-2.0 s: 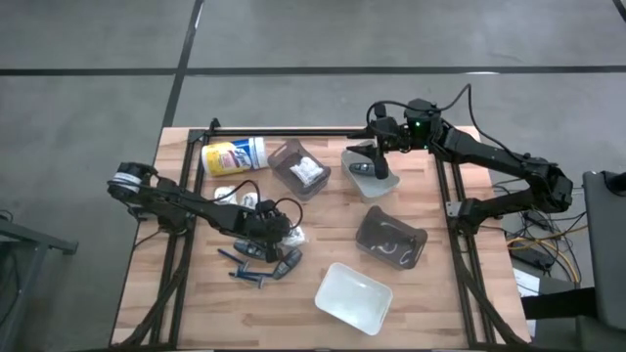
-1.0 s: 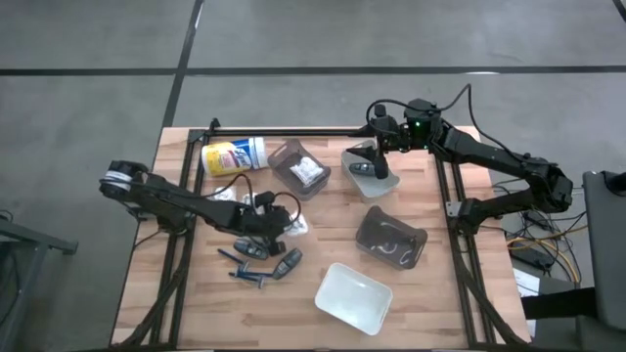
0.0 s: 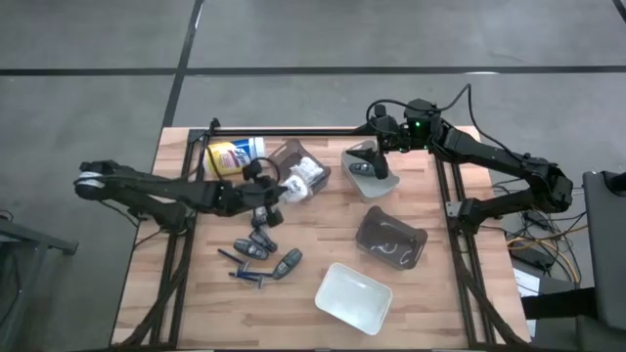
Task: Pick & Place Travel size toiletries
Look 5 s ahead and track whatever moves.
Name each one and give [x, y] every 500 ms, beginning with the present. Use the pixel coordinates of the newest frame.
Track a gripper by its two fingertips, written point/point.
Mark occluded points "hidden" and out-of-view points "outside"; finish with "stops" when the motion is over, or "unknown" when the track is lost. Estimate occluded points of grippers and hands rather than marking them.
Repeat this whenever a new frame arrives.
small white plastic packet: [294, 189] [294, 172] [293, 156] [296, 155] [298, 160] [296, 165] stops
robot's left gripper: [285, 185]/[285, 185] [281, 163]/[281, 163] [283, 152]/[283, 152] [292, 156]/[292, 156] [292, 155]/[294, 157] [291, 152]/[295, 157] [287, 154]/[291, 159] [278, 169]/[282, 175] [255, 183]/[259, 188] [251, 187]/[256, 191] [246, 192]/[251, 195]

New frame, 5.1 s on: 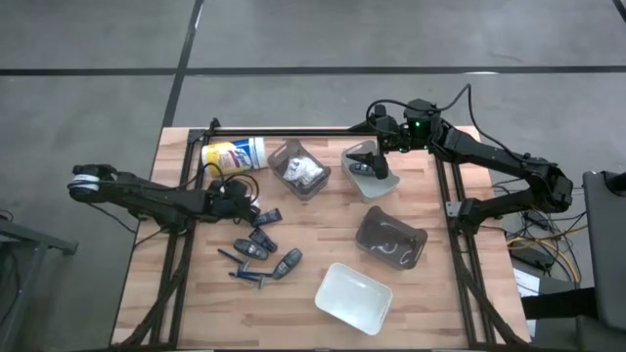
small white plastic packet: [250, 203] [249, 202] [255, 198] [263, 187] [270, 176] [279, 164] [290, 155] [295, 156] [292, 158] stops
robot's left gripper: [246, 192]/[251, 195] [248, 195]/[248, 196] [258, 189]/[258, 189] [267, 178]/[267, 178] [270, 166]/[270, 166] [277, 151]/[277, 151] [290, 142]/[290, 142] [296, 145]/[296, 145] [293, 143]/[298, 147] [292, 141]/[299, 148] [282, 151]/[288, 158]

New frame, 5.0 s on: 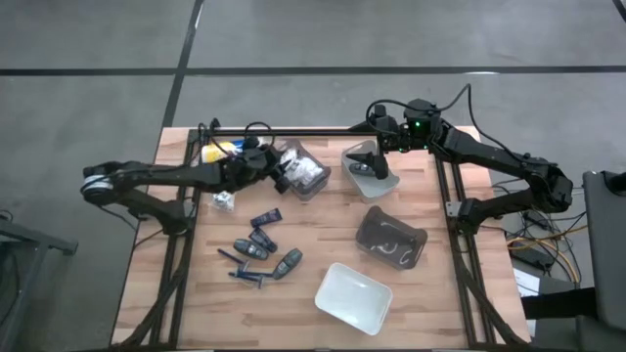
small white plastic packet: [224, 198] [224, 198] [224, 198] hidden hidden hidden hidden [241, 185] [251, 178] [262, 171] [269, 166]
robot's left gripper: [282, 151]/[288, 158] [259, 166]/[265, 173] [242, 184]/[247, 192] [226, 190]/[232, 197] [219, 197]/[226, 202] [220, 198]/[228, 202] [227, 202]/[227, 202] [237, 197]/[237, 197] [251, 182]/[251, 182] [261, 176]/[261, 176] [266, 173]/[266, 173]
robot's right gripper: [347, 155]/[348, 132] [347, 155]/[348, 132] [347, 155]/[348, 132] [347, 155]/[348, 132] [347, 155]/[348, 132] [347, 155]/[348, 132] [347, 155]/[348, 132] [347, 155]/[348, 131] [347, 155]/[348, 132] [352, 166]/[352, 144] [362, 185]/[356, 163]

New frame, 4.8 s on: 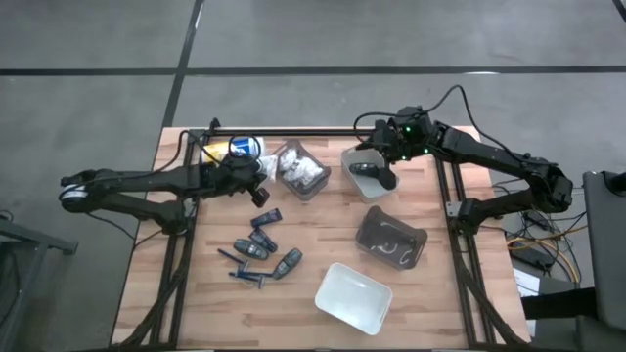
small white plastic packet: [266, 167] [274, 164] [285, 164] [293, 167] [301, 169] [308, 172] stops
robot's left gripper: [264, 174]/[264, 174] [271, 171]/[271, 171] [287, 172]/[287, 172] [302, 174]/[302, 174] [307, 174]/[307, 175] [304, 176]/[304, 177] [297, 177]/[298, 178] [295, 175]/[299, 182] [298, 174]/[301, 182] [295, 190]/[297, 199] [289, 204]/[290, 212]
robot's right gripper: [356, 172]/[355, 150] [364, 189]/[356, 168] stops

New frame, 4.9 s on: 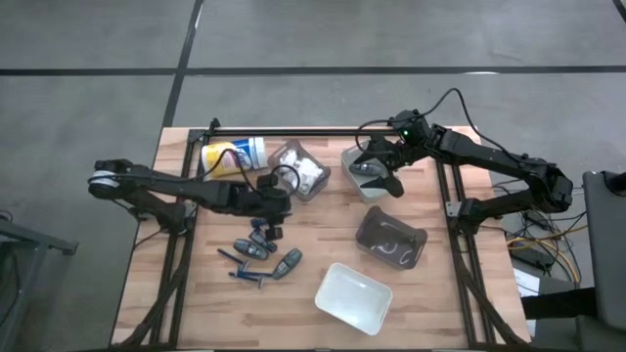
robot's left gripper: [289, 203]/[290, 212] [289, 204]/[291, 212] [279, 213]/[281, 221] [275, 215]/[277, 223] [289, 249]/[288, 258] [292, 255]/[293, 263] [292, 246]/[294, 262] [294, 257]/[297, 273] [292, 261]/[295, 277] stops
robot's right gripper: [361, 186]/[354, 164] [359, 184]/[353, 162] [362, 189]/[357, 169] [369, 198]/[365, 187] [371, 210]/[367, 202] [370, 211]/[367, 205] [370, 209]/[368, 206] [369, 208]/[368, 206] [370, 210]/[367, 205] stops

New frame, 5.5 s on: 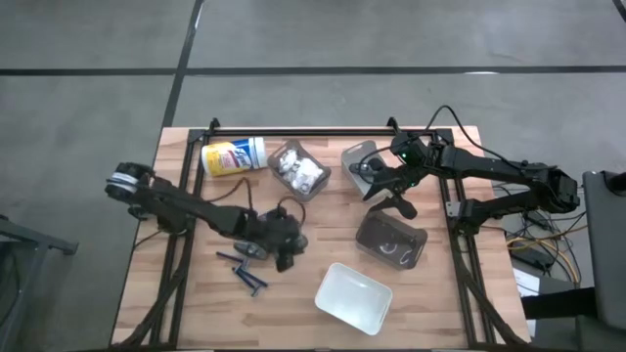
dark gray roll-on deodorant: [295, 245] [303, 207] [309, 175] [315, 151] [332, 153] [339, 154] [341, 153] [356, 146] [364, 148] [368, 154] [373, 160]
robot's left gripper: [302, 236]/[304, 249] [309, 195]/[313, 208] [314, 156]/[320, 168] [317, 135]/[324, 148] [338, 137]/[343, 151] [342, 139]/[347, 153] [342, 139]/[348, 153] [333, 130]/[340, 149] [324, 144]/[330, 162] [306, 164]/[311, 180] [302, 177]/[306, 193]
robot's right gripper: [370, 210]/[364, 201] [367, 204]/[364, 197] [362, 193]/[360, 184] [343, 182]/[341, 168] [329, 173]/[329, 157] [332, 168]/[331, 157] [333, 168]/[333, 159] [348, 160]/[349, 151] [362, 155]/[365, 147] [369, 167]/[372, 159] [372, 173]/[374, 165]

